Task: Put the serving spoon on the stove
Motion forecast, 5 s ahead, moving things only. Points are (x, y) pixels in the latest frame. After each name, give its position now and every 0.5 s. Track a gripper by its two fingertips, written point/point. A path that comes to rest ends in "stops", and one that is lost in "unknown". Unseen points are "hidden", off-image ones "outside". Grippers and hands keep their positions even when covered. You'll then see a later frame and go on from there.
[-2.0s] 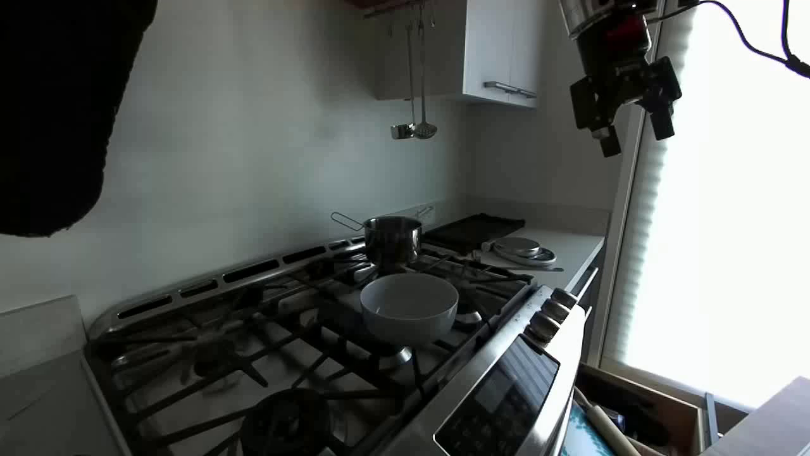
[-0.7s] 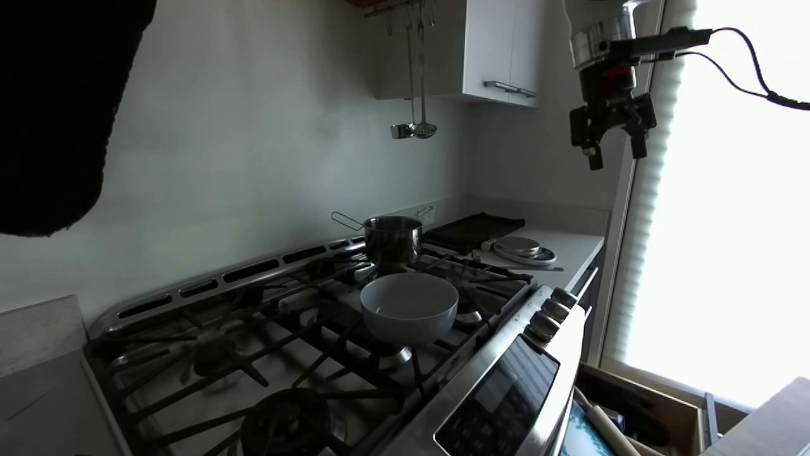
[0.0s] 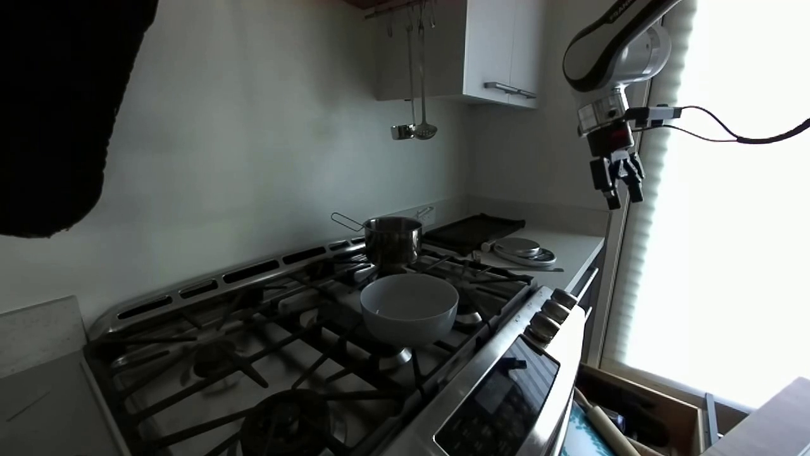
gripper: (637, 201)/(617, 208) (636, 196)/(616, 203) (608, 208)/(597, 213) (555, 230)/(555, 233) (530, 229)/(532, 235) (528, 228)/(530, 234) (509, 237)/(513, 247) (498, 254)/(506, 264) (489, 260)/(497, 271) (487, 263)/(493, 270) (492, 267)/(496, 270)

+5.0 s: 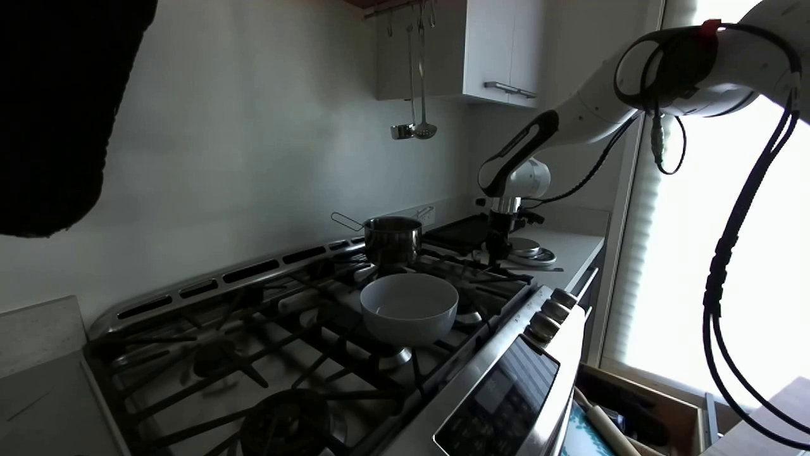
metal serving spoon: (505, 263) (505, 263) (505, 263) (504, 259) (504, 256) (504, 253) (505, 250) (496, 262) (468, 260) stops
gripper: (492, 267)/(496, 270) (495, 267)/(499, 270) (493, 266)/(499, 271) (495, 267)/(498, 269) (495, 267)/(498, 269) (500, 268)/(502, 270) (495, 254)/(495, 256) (491, 227)/(493, 229) (493, 223)/(496, 224) (496, 228)/(499, 230) (489, 235)/(489, 241)

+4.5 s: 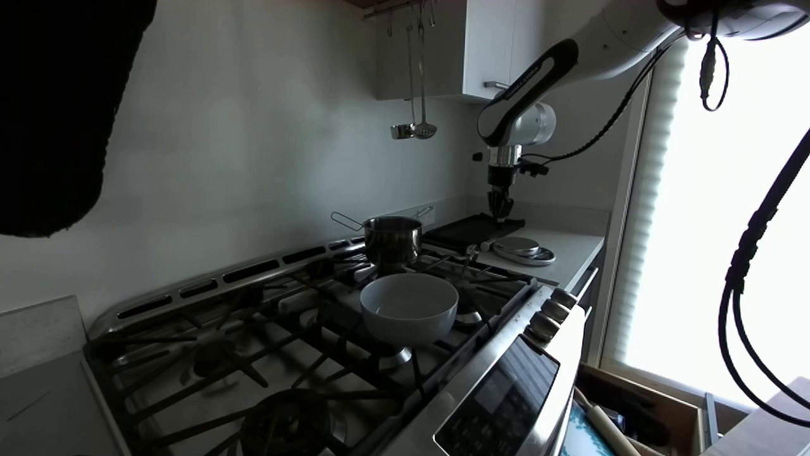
metal serving spoon: (468, 260) (468, 260) (468, 260) (468, 260) (468, 260) (468, 260) (468, 260) (468, 260) (468, 260) (469, 259) (484, 252)
gripper: (496, 228)/(499, 230) (490, 235)/(491, 241) (485, 232)/(476, 236) (488, 232)/(475, 235) (495, 239)/(473, 239) (488, 252)/(464, 244) (478, 257)/(460, 247) (469, 254)/(461, 250) stops

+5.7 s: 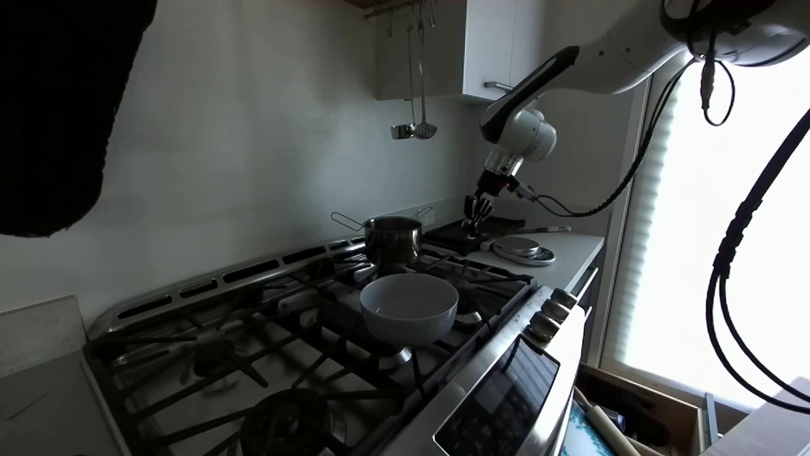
metal serving spoon: (502, 231) (520, 225) (521, 229) (513, 244) (505, 260) (495, 264) (491, 266) (489, 266) (487, 267) stops
gripper: (467, 233)/(465, 233) (490, 226)/(490, 225) (488, 229)/(488, 228) (479, 240)/(480, 238) (476, 253)/(476, 252) (464, 259)/(464, 258) (459, 262)/(459, 260) (457, 262)/(457, 259) (455, 261)/(455, 253) (456, 257)/(456, 240) (452, 254)/(453, 236)

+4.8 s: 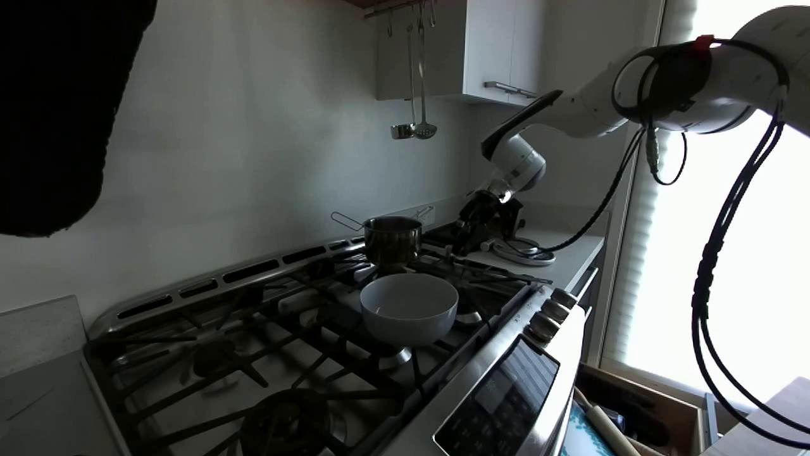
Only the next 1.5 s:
gripper: (454, 255)/(454, 238) (450, 252)/(451, 234) (464, 241)/(465, 218) (504, 216)/(501, 196)

